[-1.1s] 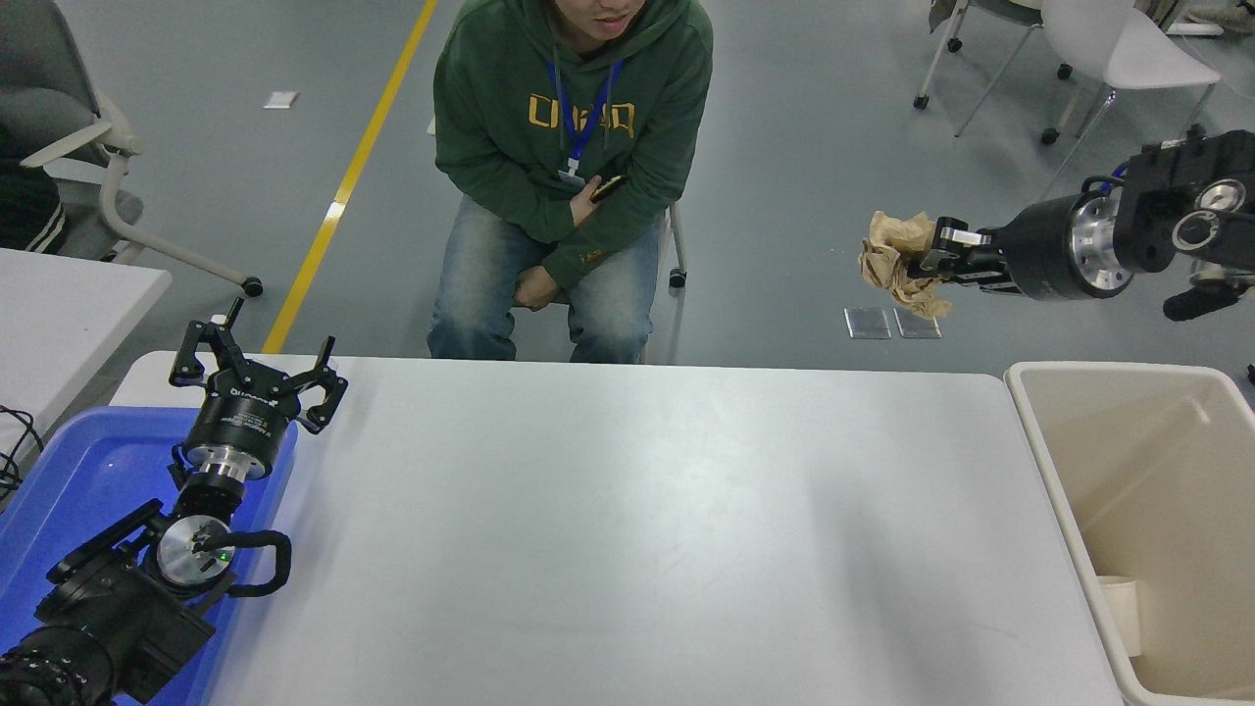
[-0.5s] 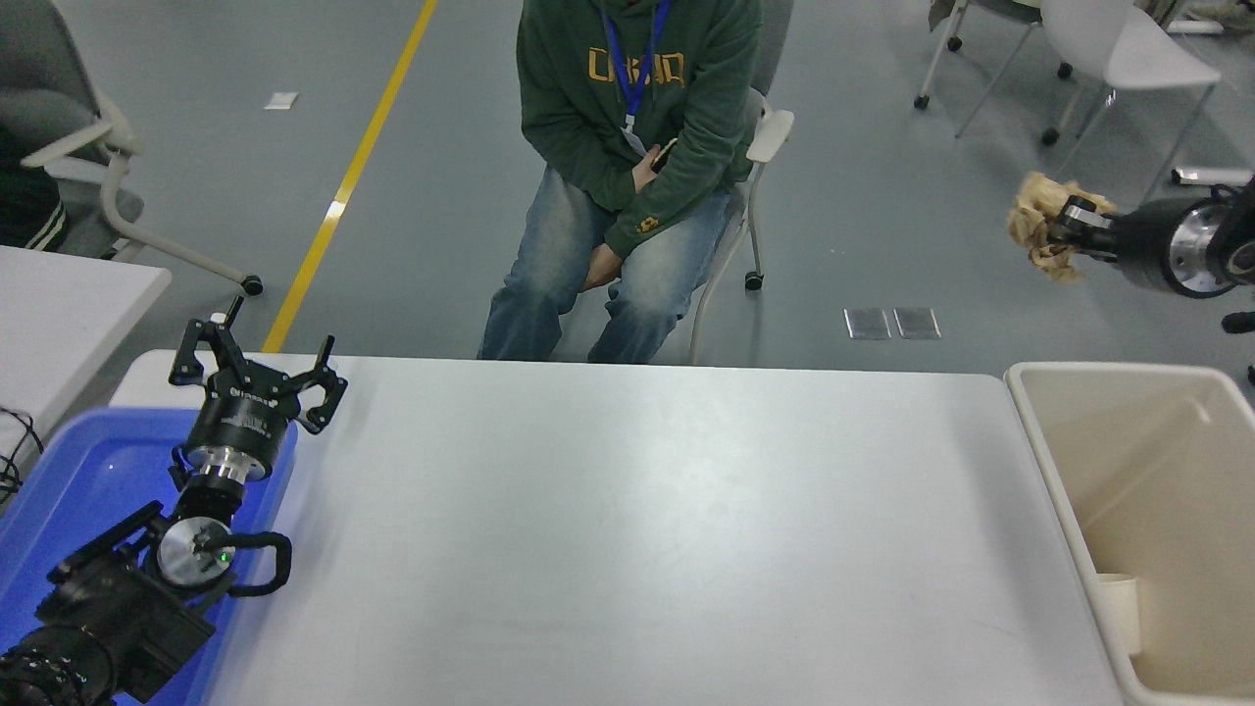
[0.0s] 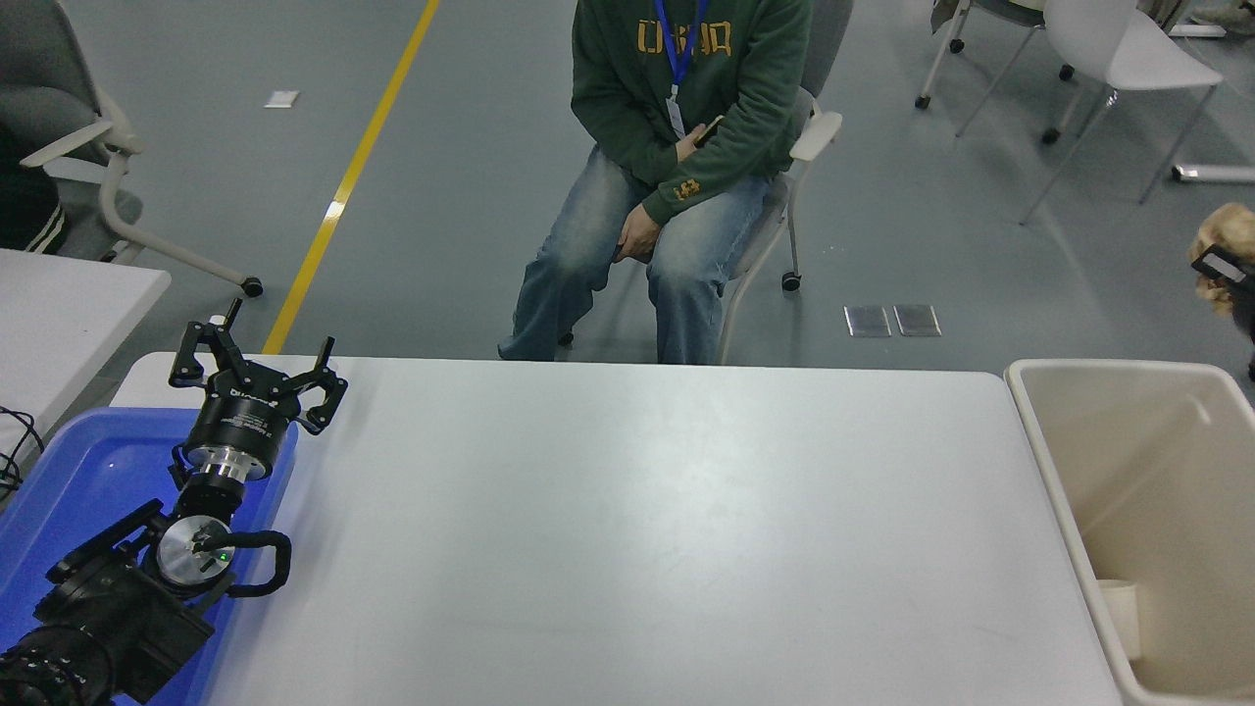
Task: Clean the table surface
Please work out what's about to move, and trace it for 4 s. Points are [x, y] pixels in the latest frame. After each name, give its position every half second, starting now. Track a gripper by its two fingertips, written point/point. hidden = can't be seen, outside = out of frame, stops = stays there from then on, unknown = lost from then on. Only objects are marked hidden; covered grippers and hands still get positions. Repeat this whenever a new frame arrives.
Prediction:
crumpled brown paper: [1230, 255] hidden hidden [1251, 377] hidden hidden hidden hidden hidden
robot's right gripper: [1222, 254]/[1222, 254] outside outside [1253, 374]/outside [1229, 383]/outside [1120, 353]/[1166, 415] [1031, 285]/[1058, 348] [943, 221]/[937, 293] [888, 229]/[846, 299]

